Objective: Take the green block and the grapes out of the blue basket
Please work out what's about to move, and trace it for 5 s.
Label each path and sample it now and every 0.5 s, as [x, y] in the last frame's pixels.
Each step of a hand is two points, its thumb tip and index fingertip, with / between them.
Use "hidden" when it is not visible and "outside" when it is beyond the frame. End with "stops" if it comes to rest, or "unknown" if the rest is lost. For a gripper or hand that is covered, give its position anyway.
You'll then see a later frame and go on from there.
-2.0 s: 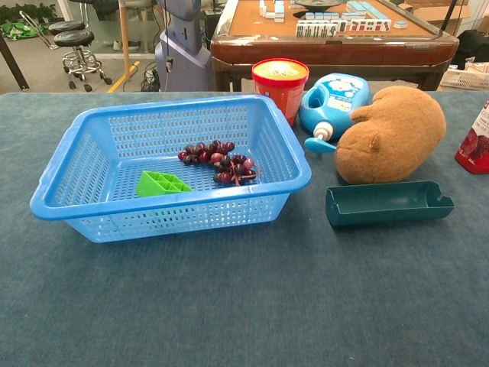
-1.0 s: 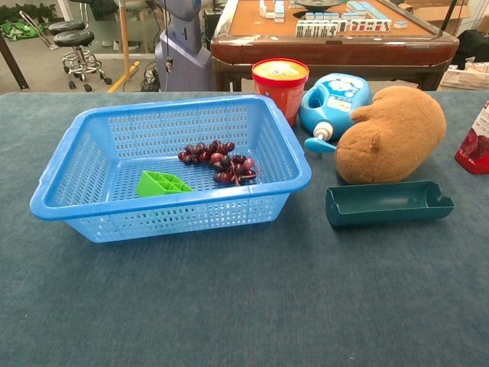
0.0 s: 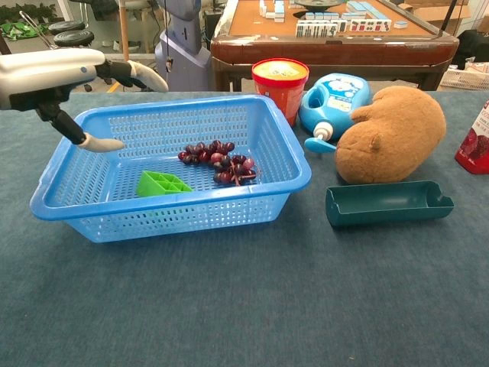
green block: [163, 190] [163, 190] [163, 190] [163, 190] [163, 192] [163, 187] [144, 146] [87, 110] [18, 135] hidden [1, 188]
left robot hand: [123, 145]/[167, 89] [142, 168]/[190, 124] [141, 185]/[192, 147] [138, 200]/[187, 167] [141, 208]/[184, 182] [148, 202]/[179, 178] [132, 163]/[154, 131] [79, 128]/[94, 93] [13, 151]/[22, 120] [0, 153]/[10, 102] outside

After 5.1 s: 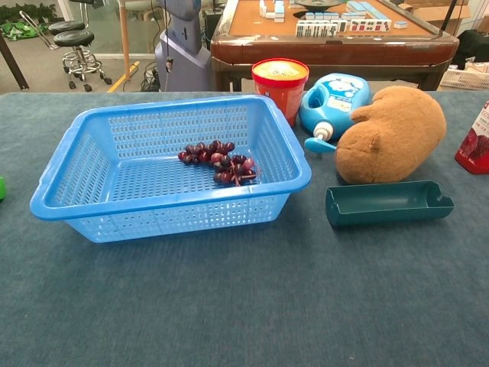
bunch of purple grapes: [221, 161] [221, 161] [221, 161] [221, 161] [220, 163] [210, 167] [197, 170] stops
right robot hand: outside [414, 130]/[362, 75] [280, 126]/[243, 85] [220, 145]/[194, 112] [211, 169]/[190, 140] [198, 184]/[177, 156] [190, 185]/[166, 156] [212, 184]/[181, 154] [208, 165]/[173, 134] [222, 178]/[180, 152] [221, 186]/[182, 162]

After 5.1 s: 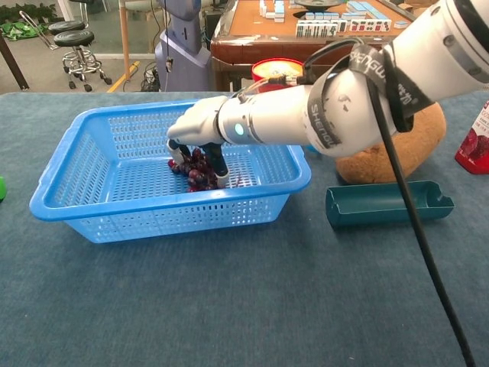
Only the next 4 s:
bunch of purple grapes: [198, 171] [203, 173] [196, 171] [193, 151] [193, 101] [263, 44] [336, 119] [338, 182] [330, 188]
right robot hand: [221, 187]/[182, 163] [212, 180]/[203, 164] [197, 170]/[200, 161] [189, 146]/[196, 138] [192, 93]/[203, 83] [268, 33]/[288, 20] [343, 90]/[341, 61] [385, 109]/[338, 47] [449, 94]/[404, 37]

